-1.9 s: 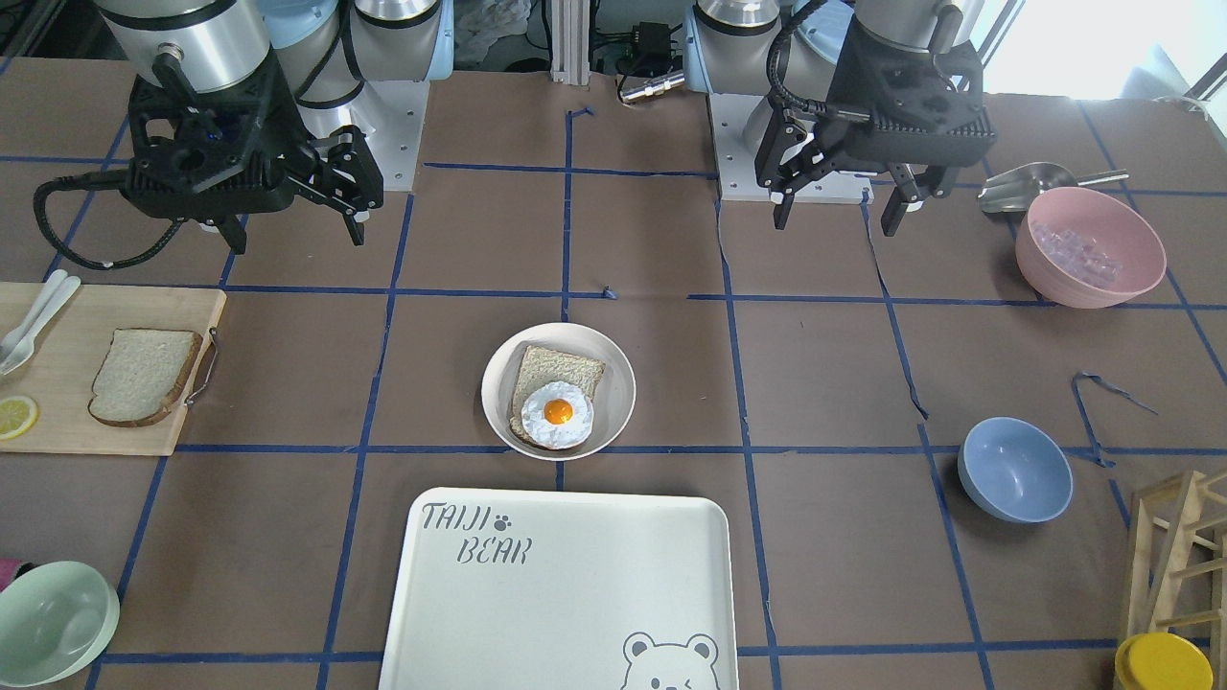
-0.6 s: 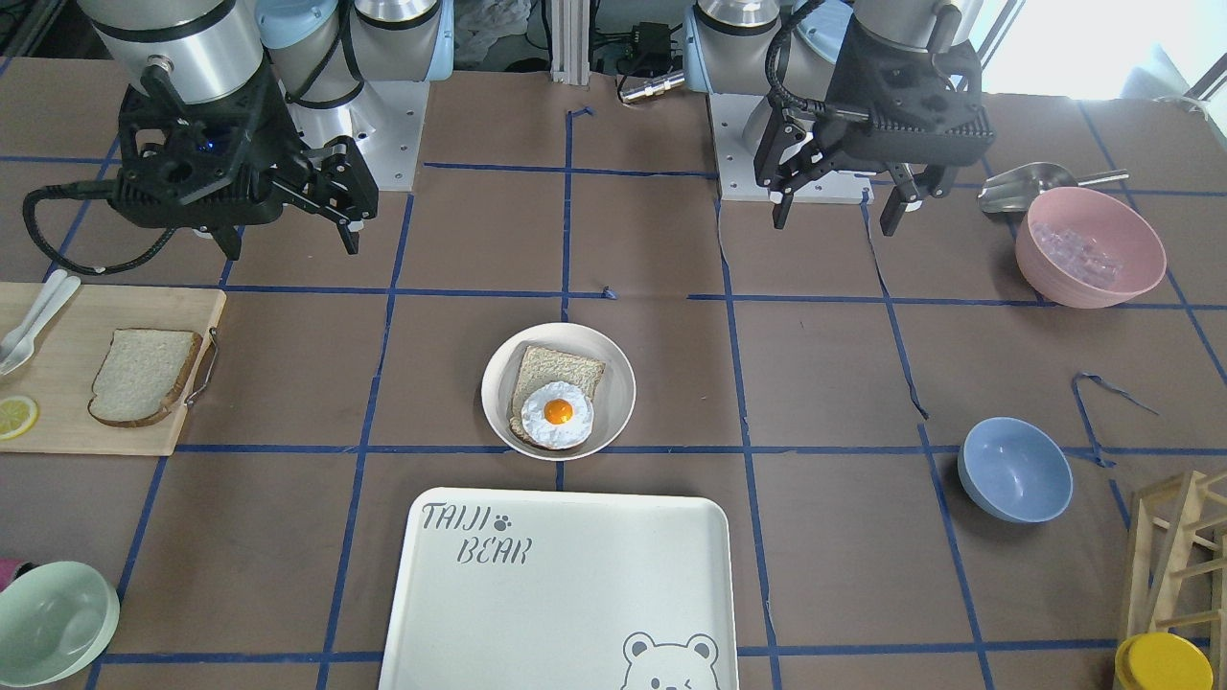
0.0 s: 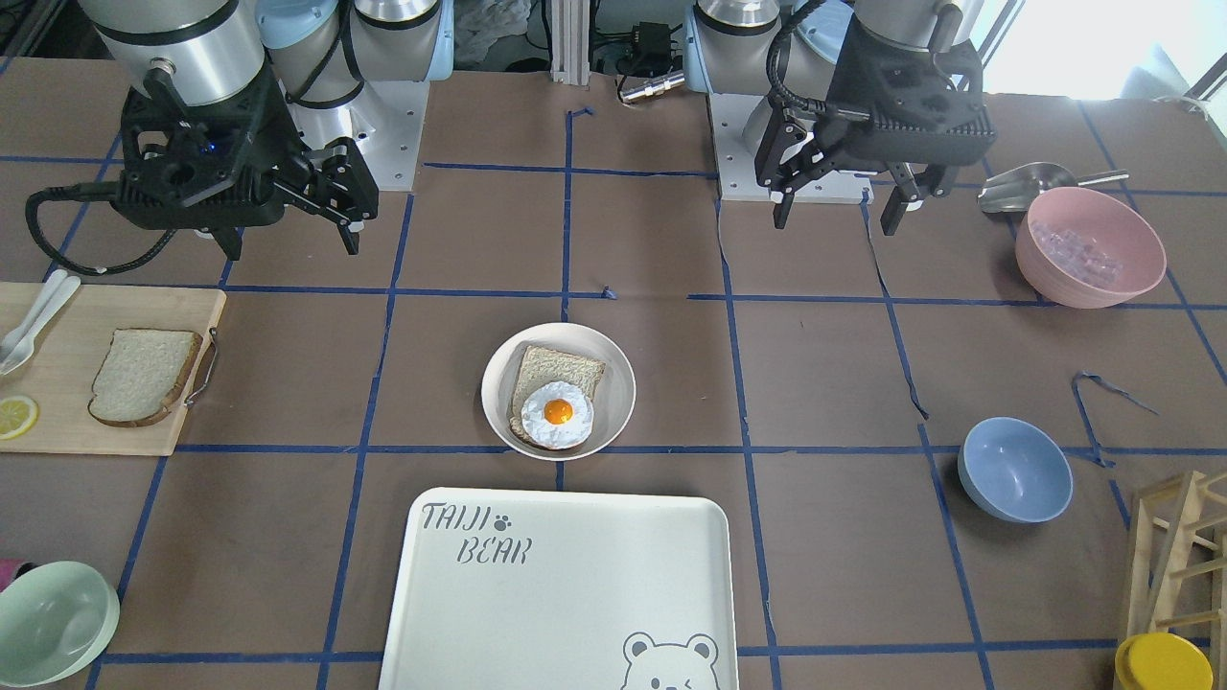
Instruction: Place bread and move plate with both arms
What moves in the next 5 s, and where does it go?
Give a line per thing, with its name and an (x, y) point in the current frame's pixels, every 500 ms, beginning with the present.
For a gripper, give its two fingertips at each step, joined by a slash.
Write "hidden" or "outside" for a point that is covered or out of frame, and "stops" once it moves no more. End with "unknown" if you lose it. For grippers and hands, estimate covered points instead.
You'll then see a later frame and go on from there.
robot's right gripper: (351, 248)/(244, 252) (351, 247)/(244, 252) (351, 248)/(244, 252) (326, 263)/(221, 263) (228, 308)/(135, 292) (199, 348)/(119, 330) (206, 367)/(132, 353) (206, 375)/(136, 363) (199, 374)/(146, 365) (197, 374)/(150, 367) (181, 372)/(156, 368)

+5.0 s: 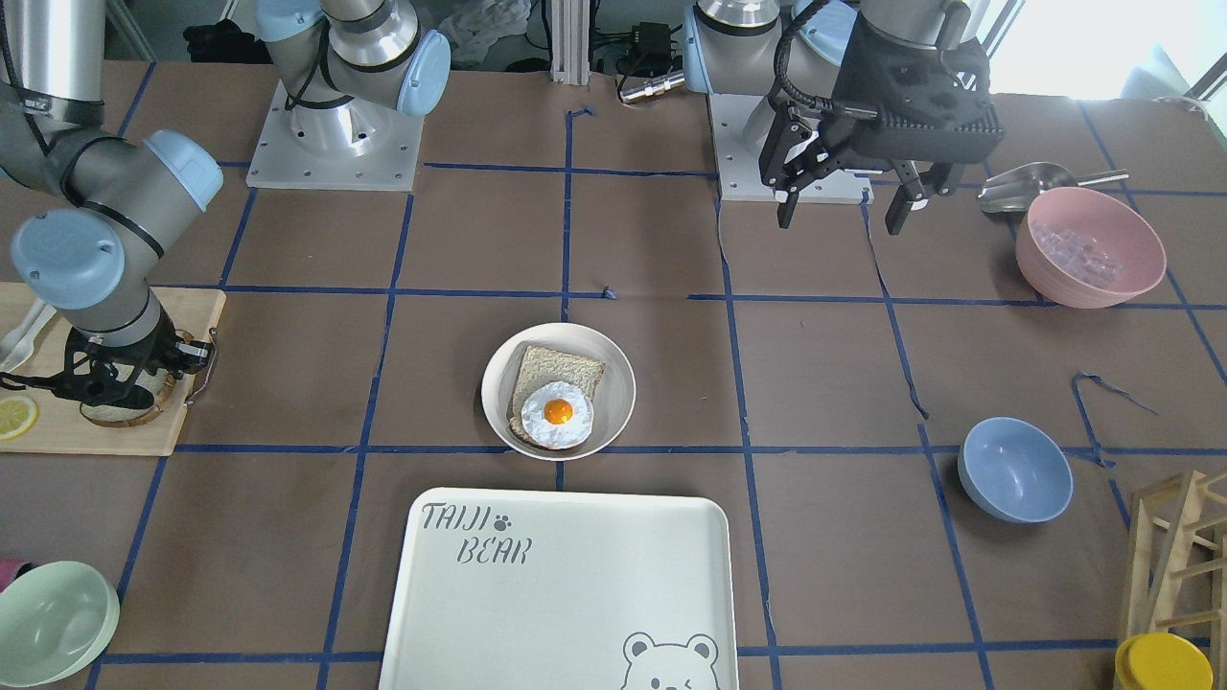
plain bread slice: (132, 380) (128, 381) (183, 385) (272, 390) (362, 395) (441, 394) (511, 390) (535, 390) (535, 392) (538, 390) (542, 385)
robot's right gripper: (181, 372)/(156, 368) (168, 371)/(162, 370) (164, 365)/(159, 364) (223, 356)/(218, 355) (368, 359)/(362, 358) (526, 367)/(521, 365) (571, 366)/(567, 363) (577, 374)/(572, 372) (576, 374)/(571, 371) (589, 366)/(584, 364) (595, 366)/(584, 360)

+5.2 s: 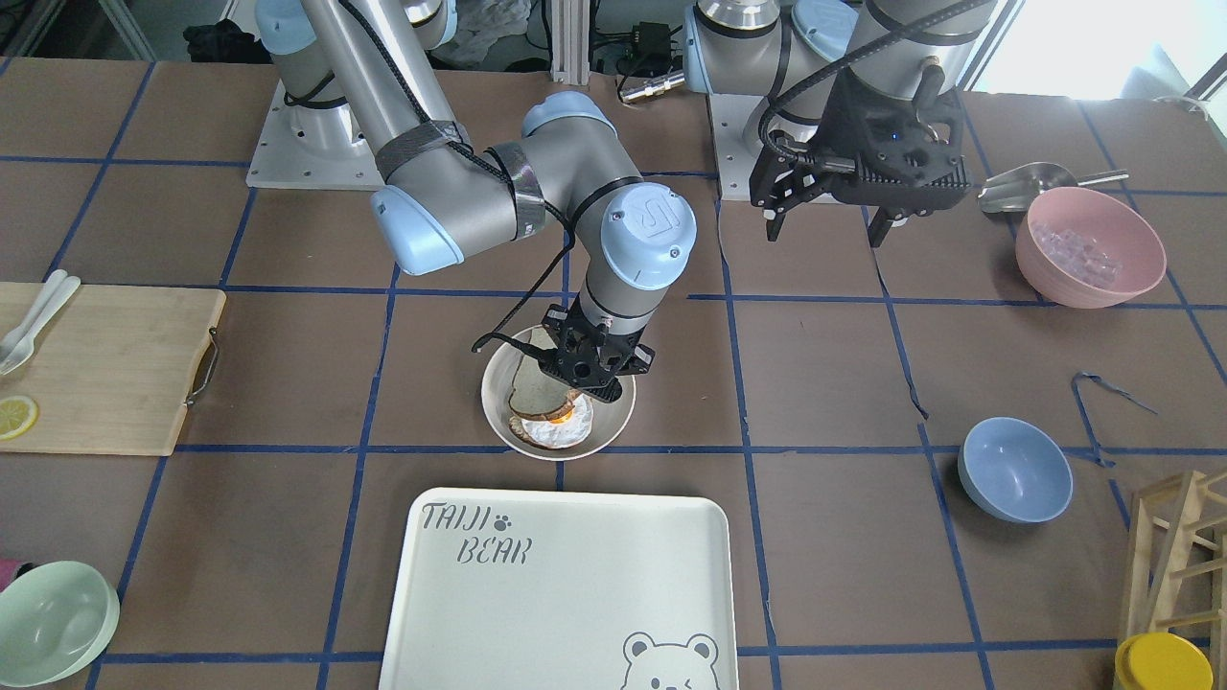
plain bread slice: (544, 383) (554, 378) (564, 374) (564, 374) (564, 373) (564, 371) (564, 368) (575, 428) (588, 493) (598, 550) (604, 585)
round white plate: (558, 391) (558, 391) (558, 391) (558, 391) (558, 391) (559, 388) (560, 385) (569, 444) (579, 505) (588, 561) (592, 594)
bread slice topped with egg: (556, 393) (556, 393) (556, 393) (556, 393) (556, 393) (555, 391) (554, 389) (564, 449) (574, 512) (583, 568) (589, 600)
fried egg: (558, 414) (558, 414) (558, 414) (558, 414) (558, 414) (557, 411) (556, 408) (568, 473) (582, 542) (594, 602) (603, 637)
robot's left gripper: (867, 240)/(774, 235) (856, 277)/(767, 272) (810, 304)/(734, 295) (740, 355)/(676, 347) (689, 375)/(631, 374) (658, 379)/(620, 377) (631, 378)/(628, 378) (643, 387)/(641, 386) (655, 450)/(652, 450) (668, 540)/(666, 540) (671, 563)/(668, 564)
robot's right gripper: (592, 367)/(578, 360) (603, 384)/(573, 369) (578, 411)/(506, 385) (412, 372)/(318, 374) (344, 224)/(239, 240) (332, 238)/(222, 251) (345, 239)/(234, 251) (356, 244)/(249, 252) (367, 241)/(262, 249) (359, 243)/(254, 250) (357, 243)/(252, 250)

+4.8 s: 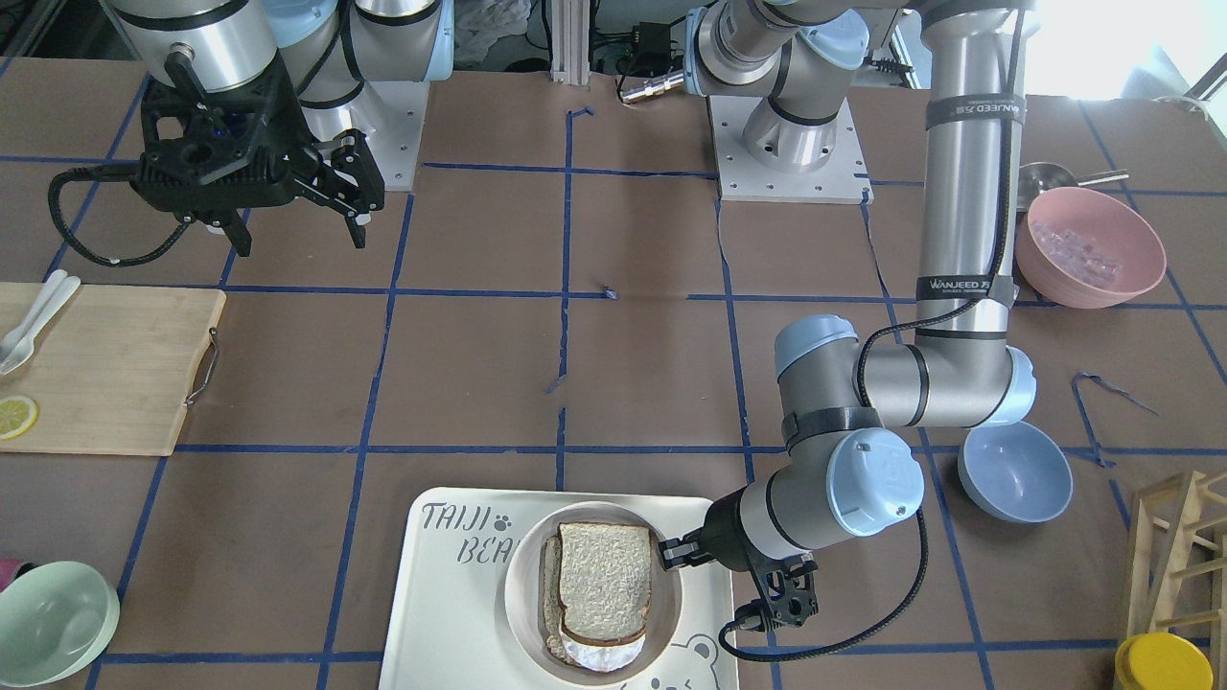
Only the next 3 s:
robot's left gripper: (671, 558)/(668, 559) (683, 554)/(662, 559) (739, 422)/(670, 436) (803, 258)/(723, 266) (858, 209)/(767, 208) (878, 237)/(785, 241) (884, 247)/(790, 253)

